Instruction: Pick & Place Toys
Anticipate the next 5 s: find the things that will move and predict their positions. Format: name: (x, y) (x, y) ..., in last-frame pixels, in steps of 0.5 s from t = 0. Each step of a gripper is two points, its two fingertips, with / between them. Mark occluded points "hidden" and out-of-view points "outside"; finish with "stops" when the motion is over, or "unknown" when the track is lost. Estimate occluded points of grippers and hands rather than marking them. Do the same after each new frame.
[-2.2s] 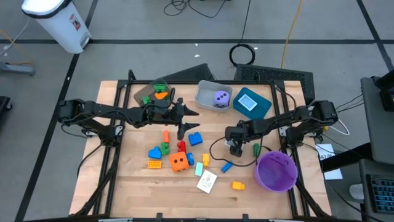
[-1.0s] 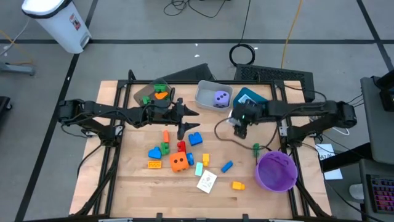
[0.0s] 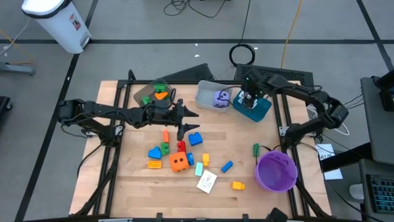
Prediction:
robot's left gripper: (199, 116)/(200, 125) (199, 116)/(200, 126) (199, 117)/(200, 127) (199, 117)/(200, 126) (194, 113)/(194, 124) (190, 120)/(190, 131) (195, 141)/(193, 151) (173, 143)/(174, 152) (164, 130)/(172, 133) (164, 134)/(171, 137) (162, 133)/(170, 136)
robot's right gripper: (245, 101)/(251, 92) (244, 105)/(250, 96) (244, 108)/(250, 99) (245, 104)/(251, 94) (237, 104)/(243, 93) (227, 126)/(229, 114) (217, 143)/(217, 131) (208, 157)/(208, 144) (205, 158)/(206, 145) stops

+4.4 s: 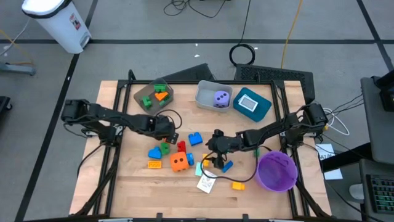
small orange block: (166, 136) (165, 136) (165, 136) (165, 123) hidden (146, 97) (149, 97) stops
robot's left gripper: (164, 134)/(172, 137) (162, 133)/(170, 136) (165, 133)/(168, 135) (163, 120)/(167, 122) (154, 95)/(157, 97) (146, 93)/(150, 94) (149, 94)/(153, 95) stops

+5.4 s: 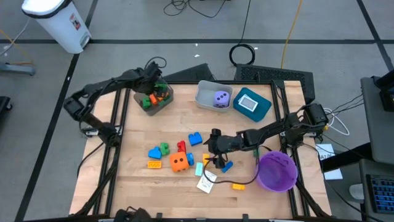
yellow block: (206, 160) (206, 160) (206, 160) (206, 158) (207, 157) (209, 157) (210, 151) (210, 142) (211, 133) (212, 128) (212, 128)
robot's left gripper: (150, 92)/(160, 94) (169, 88)/(175, 95) (185, 120)/(186, 132) (187, 128)/(187, 140) (187, 128)/(187, 141) (187, 128)/(187, 141) (187, 128)/(187, 141) (188, 128)/(188, 141) (200, 120)/(202, 127) (210, 124)/(212, 130) (210, 126)/(212, 129)
robot's right gripper: (204, 159)/(203, 145) (203, 151)/(202, 137) (206, 165)/(204, 150) (203, 165)/(203, 151) (205, 164)/(206, 150) (208, 160)/(209, 148) (206, 157)/(207, 150) (205, 147)/(205, 141) (207, 135)/(207, 130) (209, 130)/(210, 124) (209, 130)/(210, 124)

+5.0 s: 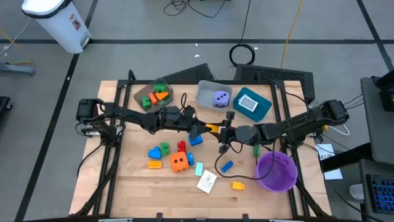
yellow block: (212, 128) (213, 129) (204, 119) (198, 113) hidden hidden hidden (152, 106) stops
robot's left gripper: (210, 126)/(212, 129) (211, 126)/(211, 129) (209, 123)/(210, 126) (182, 102)/(185, 106) (152, 96)/(156, 99) (150, 102)/(154, 104) (150, 103)/(156, 107) (164, 100)/(169, 104) (189, 122)/(190, 129) (193, 133)/(194, 141) (194, 133)/(194, 141)
robot's right gripper: (209, 130)/(210, 124) (208, 133)/(210, 124) (211, 133)/(214, 121) (219, 138)/(221, 126) (221, 140)/(224, 130) (222, 140)/(224, 130) (222, 140)/(224, 130) (221, 140)/(224, 130) (221, 145)/(222, 135) (213, 158)/(212, 148) (228, 169)/(223, 160)

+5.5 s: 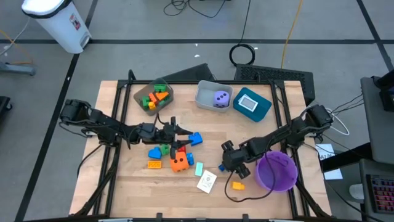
narrow blue block: (225, 166) (223, 165) (215, 144) (213, 133) (214, 126) (215, 122) (215, 120) (214, 121) (207, 115) hidden hidden
robot's left gripper: (194, 134)/(194, 141) (194, 134)/(194, 141) (195, 129)/(195, 135) (201, 117)/(202, 120) (216, 122)/(217, 125) (216, 122)/(218, 125) (216, 122)/(217, 125) (216, 122)/(217, 124) (211, 119)/(212, 122) (177, 106)/(180, 110) (155, 99)/(158, 102)
robot's right gripper: (230, 168)/(225, 160) (228, 166)/(225, 161) (218, 145)/(217, 140) (217, 133)/(216, 128) (217, 126)/(216, 121) (218, 124)/(218, 119) (219, 121)/(219, 116) (218, 123)/(218, 118) (219, 126)/(220, 117) (223, 129)/(226, 119) (220, 142)/(222, 132)

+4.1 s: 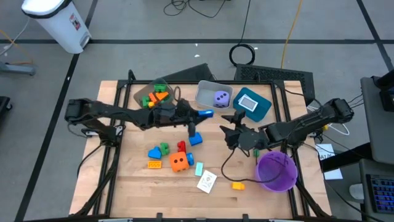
narrow blue block: (206, 113) hidden hidden hidden hidden hidden (153, 105) stops
robot's left gripper: (207, 115)/(209, 118) (171, 105)/(174, 108) (154, 98)/(157, 101) (153, 102)/(156, 104) (152, 102)/(155, 105) (151, 99)/(156, 105) (170, 100)/(174, 104) (186, 121)/(187, 127) stops
robot's right gripper: (220, 125)/(222, 116) (223, 132)/(226, 122) (220, 143)/(222, 133) (221, 143)/(222, 133) (221, 143)/(222, 133) (221, 143)/(222, 134) (221, 143)/(222, 133) (216, 147)/(217, 138) (202, 148)/(202, 140) (200, 143)/(201, 136) (199, 139)/(199, 135)

